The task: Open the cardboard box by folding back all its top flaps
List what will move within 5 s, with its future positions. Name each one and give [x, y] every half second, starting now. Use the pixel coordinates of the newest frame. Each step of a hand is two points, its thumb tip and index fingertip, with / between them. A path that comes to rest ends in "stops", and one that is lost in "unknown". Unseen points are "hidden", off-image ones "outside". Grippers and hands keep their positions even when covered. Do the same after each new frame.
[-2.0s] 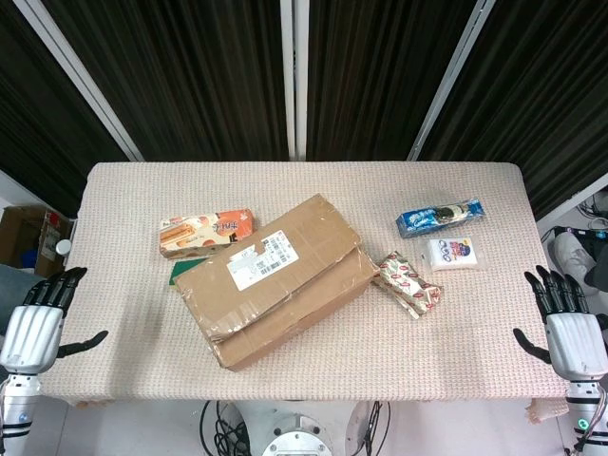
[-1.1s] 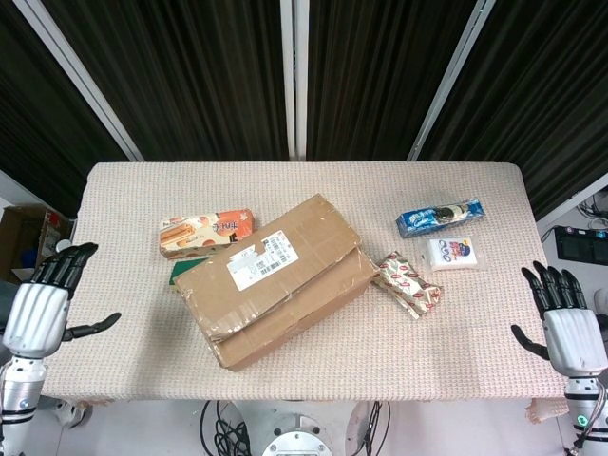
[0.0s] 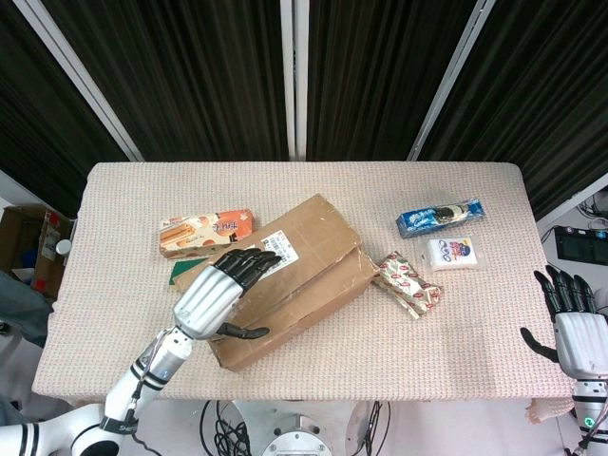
left robot hand: [269, 331]/[281, 257] [273, 327]/[290, 261] [264, 321]/[291, 264] [260, 305]/[284, 256] [230, 266]/[246, 217] [207, 237]/[219, 186] [188, 224]/[185, 166] [137, 241]/[92, 176] [79, 279]/[32, 222] [79, 306]/[47, 251] [81, 314]/[57, 256]
right robot hand: [522, 329]/[535, 272] [526, 329]/[541, 272] [526, 329]/[541, 272] [525, 327]/[541, 270] [523, 327]/[537, 270] [521, 326]/[534, 269] [512, 321]/[520, 266] [460, 299]/[445, 249] [365, 282]/[329, 233] [296, 276]/[255, 234] [275, 273]/[238, 238]

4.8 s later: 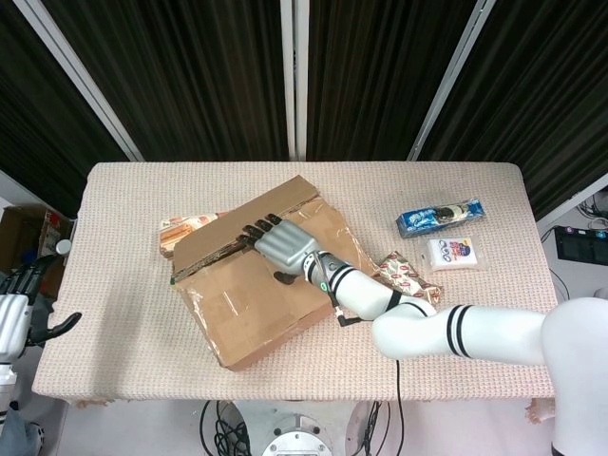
brown cardboard box: [273, 274] [273, 274] [273, 274] [275, 274] [276, 274] [275, 273] [275, 274] [278, 280] stops
left robot hand: [81, 314]/[56, 256] [82, 312]/[59, 256] [81, 310]/[61, 256] [81, 310]/[61, 256] [82, 309]/[63, 255] [86, 309]/[67, 255] [90, 309]/[71, 254] [94, 310]/[76, 254] [96, 311]/[77, 255] [92, 311]/[74, 256] [89, 311]/[71, 256]
right robot hand: [275, 275]/[237, 238] [275, 270]/[238, 237] [275, 267]/[239, 235] [277, 265]/[242, 233] [280, 260]/[242, 226] [285, 252]/[247, 220] [307, 275]/[270, 248] [335, 313]/[298, 290] [339, 328]/[297, 308] [310, 321]/[270, 303] [291, 311]/[260, 291]

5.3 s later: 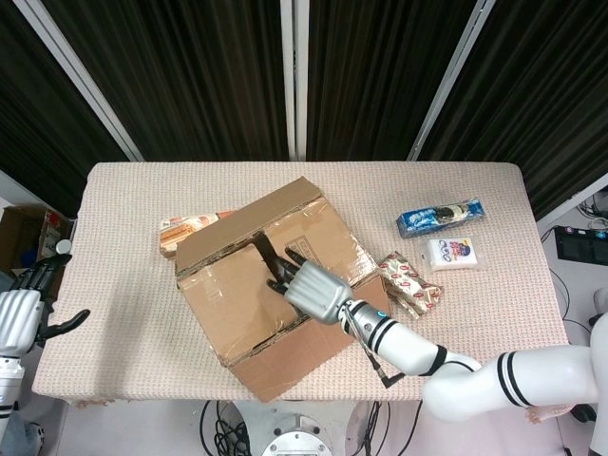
left robot hand: [88, 311]/[71, 256] [92, 311]/[74, 255] [99, 310]/[82, 255] [105, 310]/[89, 256] [105, 307]/[89, 252] [163, 294]/[158, 223] [267, 274]/[288, 247] [288, 277]/[308, 260] [270, 276]/[286, 261] [265, 271]/[281, 256] [246, 257]/[267, 244]
right robot hand: [293, 306]/[268, 282] [304, 281]/[279, 253] [330, 261]/[305, 226] [374, 233]/[347, 198] [414, 224]/[388, 189] [434, 218]/[399, 177] [500, 225]/[465, 175] [523, 221]/[490, 169] [519, 217]/[486, 165] [513, 214]/[480, 163] [508, 214]/[474, 164]

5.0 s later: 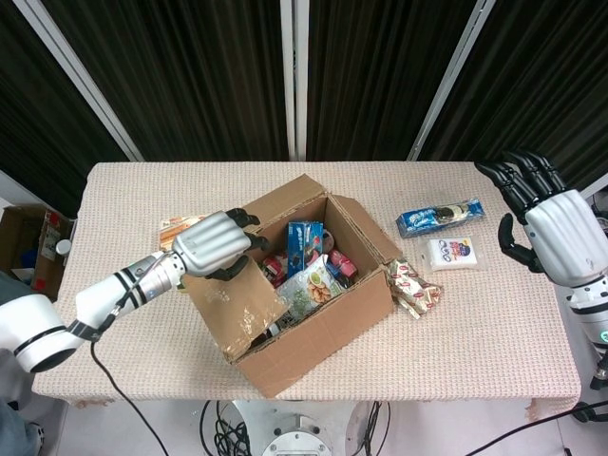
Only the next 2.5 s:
left robot hand: [246, 257]/[267, 244] [217, 255]/[239, 237] [186, 262]/[212, 243] [160, 265]/[187, 245] [126, 274]/[147, 251] [102, 316]/[92, 254]
right robot hand: [508, 214]/[474, 164] [495, 219]/[460, 169] [481, 222]/[445, 173] [468, 223]/[431, 176] [469, 238]/[435, 192] [511, 300]/[494, 255]

